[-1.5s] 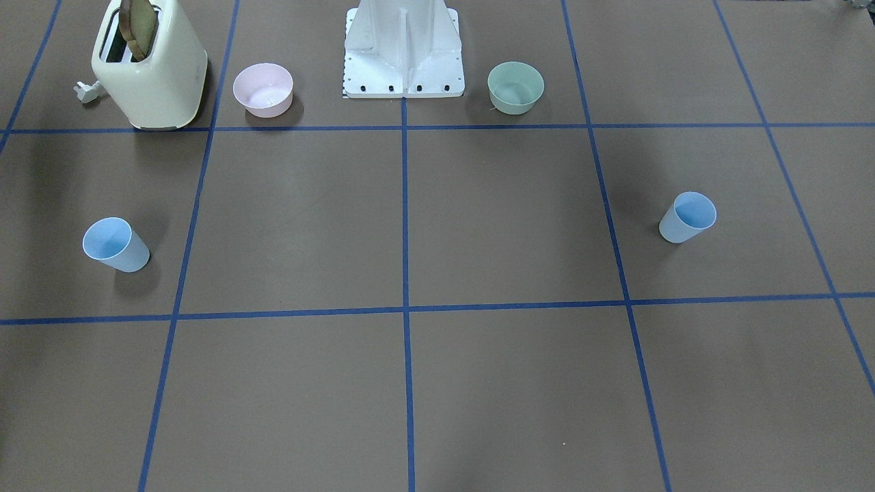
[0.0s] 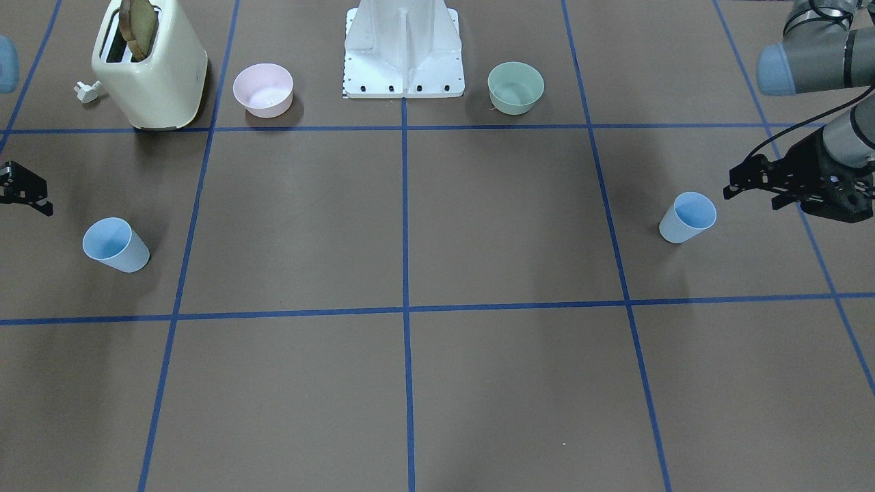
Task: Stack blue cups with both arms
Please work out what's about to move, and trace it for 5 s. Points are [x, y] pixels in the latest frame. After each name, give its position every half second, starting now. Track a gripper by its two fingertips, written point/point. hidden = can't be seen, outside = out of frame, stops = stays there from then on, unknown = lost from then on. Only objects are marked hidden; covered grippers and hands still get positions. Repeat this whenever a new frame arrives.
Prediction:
light blue cup: [686, 217] [686, 217] [686, 217] [685, 217] [677, 216] [659, 222] [626, 228] [567, 222] [521, 216] [486, 211] [475, 209]
robot's left gripper: [771, 205]/[726, 195] [754, 209]/[712, 200] [729, 214]/[698, 207] [715, 214]/[702, 212] [705, 213]/[704, 213] [687, 215]/[686, 215] [653, 226]/[652, 226] [593, 219]/[592, 219] [537, 209]/[536, 209] [508, 203]/[507, 203] [498, 199]/[497, 199]
robot's right gripper: [45, 212]/outside [51, 212]/outside [52, 213]/outside [53, 213]/outside [53, 213]/outside [59, 214]/[4, 230] [69, 222]/[17, 237] [87, 236]/[36, 251] [96, 239]/[49, 252] [101, 244]/[62, 255] [99, 249]/[74, 256]

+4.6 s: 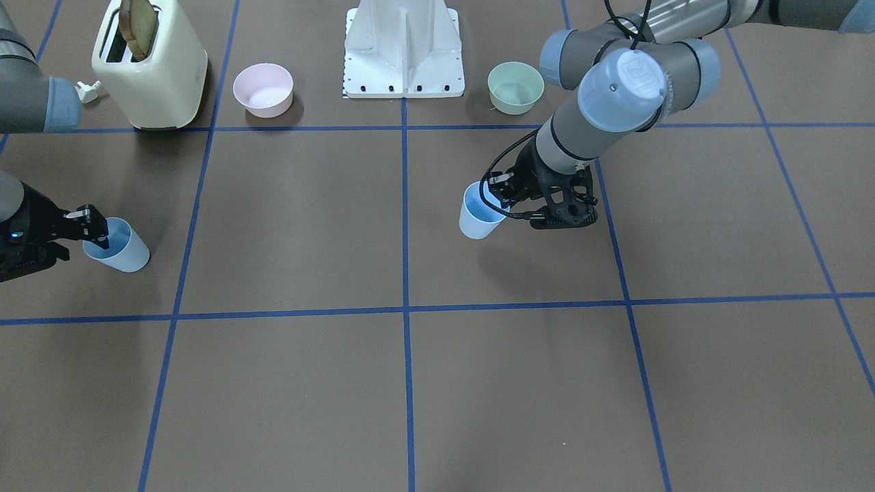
light blue cup: [481, 210] [474, 209] [466, 207] [458, 205] [430, 206] [419, 208] [411, 209] stops
light blue cup: [116, 245] [121, 246] [125, 246] [130, 247] [145, 254] [161, 259] [176, 262] [193, 263] [225, 255] [272, 238] [318, 221]
robot's left gripper: [506, 202]/[505, 202] [497, 198]/[496, 198] [491, 196]/[491, 196] [482, 196]/[482, 196] [449, 197]/[448, 197] [436, 203]/[435, 203] [431, 203]/[430, 203] [429, 202]/[428, 202] [437, 199]/[413, 199] [460, 204]/[415, 202] [533, 211]/[483, 205]
robot's right gripper: [102, 245]/[63, 256] [98, 250]/[77, 256] [92, 252]/[91, 253] [99, 252]/[97, 253] [118, 261]/[116, 261] [138, 266]/[137, 266] [154, 268]/[152, 268] [166, 268]/[164, 269] [180, 267]/[178, 267] [228, 254]/[226, 254] [287, 229]/[285, 229]

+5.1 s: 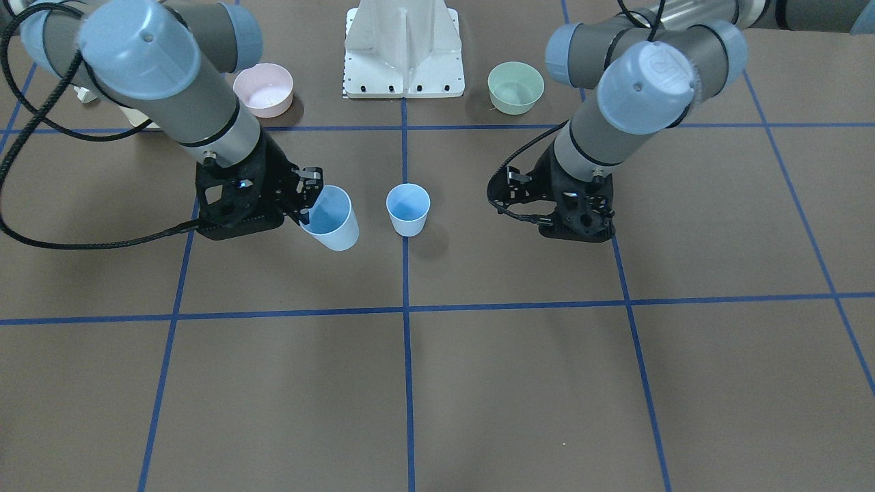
light blue cup: [330, 217] [353, 205] [376, 192] [399, 180] [403, 180] [405, 180] [406, 185] [407, 194] [407, 203] stops
robot's left gripper: [554, 214]/[503, 207] [632, 232]/[578, 223] [677, 242]/[623, 230] [686, 243]/[631, 232] [686, 243]/[632, 233] [686, 244]/[632, 233] [686, 244]/[632, 233] [687, 244]/[632, 233] [709, 251]/[653, 238] [787, 260]/[728, 242] [874, 254]/[813, 236]
robot's right gripper: [303, 223]/[301, 223] [354, 196]/[352, 196] [373, 185]/[371, 185] [377, 184]/[375, 185] [379, 186]/[378, 186] [382, 184]/[381, 185] [386, 185]/[381, 187] [398, 181]/[366, 192] [363, 195]/[309, 210] [294, 235]/[233, 245] [179, 270]/[111, 275]

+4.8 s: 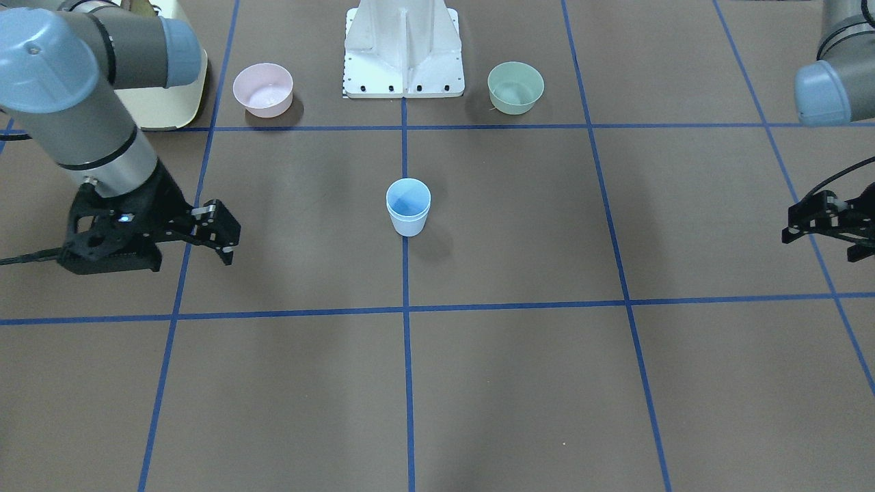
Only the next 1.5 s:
robot's left gripper: [845, 255]/[785, 237] outside/[864, 232] outside outside
robot's right gripper: [229, 261]/[163, 267] [35, 272]/outside outside outside

